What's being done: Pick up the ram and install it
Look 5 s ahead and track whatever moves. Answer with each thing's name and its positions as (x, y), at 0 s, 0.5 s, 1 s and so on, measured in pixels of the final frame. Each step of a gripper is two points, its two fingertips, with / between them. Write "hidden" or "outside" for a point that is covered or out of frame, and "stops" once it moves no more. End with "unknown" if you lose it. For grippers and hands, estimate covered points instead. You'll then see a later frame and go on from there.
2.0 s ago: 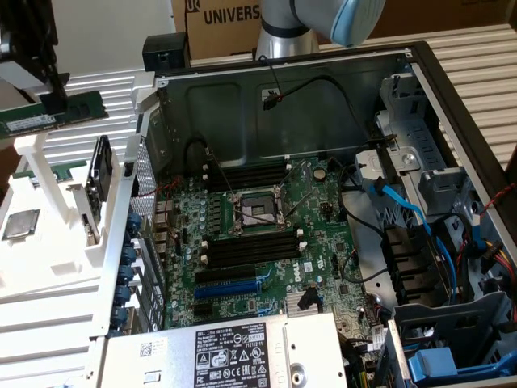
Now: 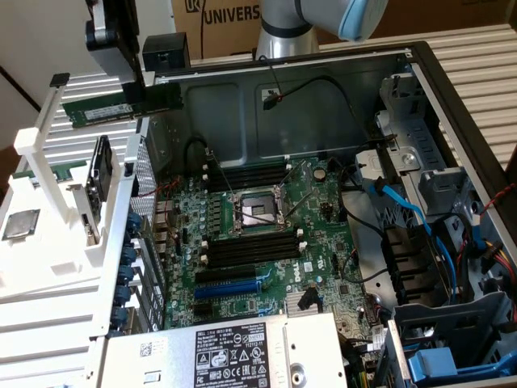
green RAM stick: (123, 105) (143, 104) (163, 103) (183, 101) (203, 105) (219, 111) (228, 120) (232, 127) (235, 134) stops
black robot gripper: (136, 103)/(137, 98) (156, 102)/(157, 97) (176, 101)/(177, 96) (196, 100)/(197, 96) (217, 104)/(217, 99) (233, 111)/(233, 106) (242, 120)/(242, 115) (246, 127)/(246, 122) (250, 134)/(250, 129) stops

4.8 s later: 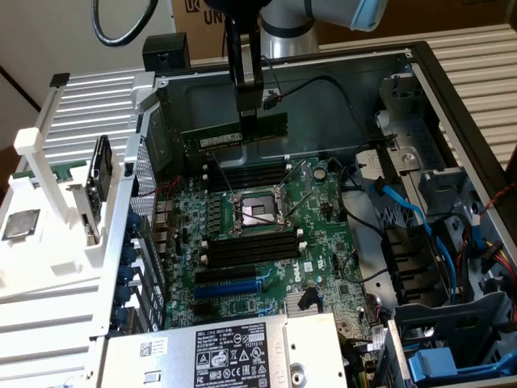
green RAM stick: (235, 134) (235, 134) (235, 133) (235, 133) (236, 133) (239, 135) (240, 140) (241, 142) (241, 143) (242, 148) (243, 154)
black robot gripper: (250, 134)/(250, 129) (250, 134)/(250, 129) (250, 133)/(250, 128) (250, 133)/(250, 128) (251, 133)/(251, 128) (253, 135)/(253, 130) (256, 140)/(255, 135) (256, 142)/(255, 137) (256, 144)/(255, 139) (256, 150)/(256, 145) (257, 155)/(256, 151)

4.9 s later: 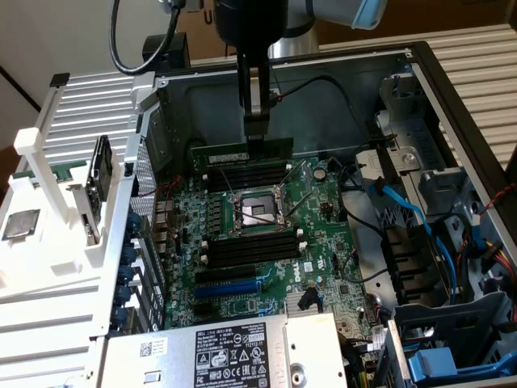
green RAM stick: (242, 153) (244, 158) (245, 164) (247, 169) (248, 175) (249, 180) (250, 186) (250, 191) (251, 196) (251, 201) (252, 206)
black robot gripper: (257, 154)/(256, 150) (258, 160)/(257, 155) (259, 165)/(258, 160) (261, 170)/(260, 165) (262, 175)/(261, 171) (262, 181)/(262, 176) (263, 187)/(262, 182) (264, 193)/(263, 188) (264, 198)/(264, 193) (265, 203)/(264, 198) (265, 207)/(264, 203)

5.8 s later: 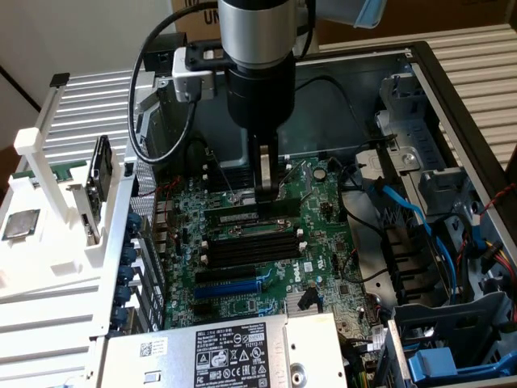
green RAM stick: (253, 213) (253, 216) (253, 218) (254, 223) (254, 228) (254, 233) (254, 236) (253, 238) stops
black robot gripper: (266, 215)/(265, 210) (266, 217)/(266, 212) (267, 220)/(266, 215) (267, 224)/(267, 219) (268, 229)/(267, 224) (269, 234)/(268, 229) (270, 237)/(269, 232) (270, 239)/(269, 234) stops

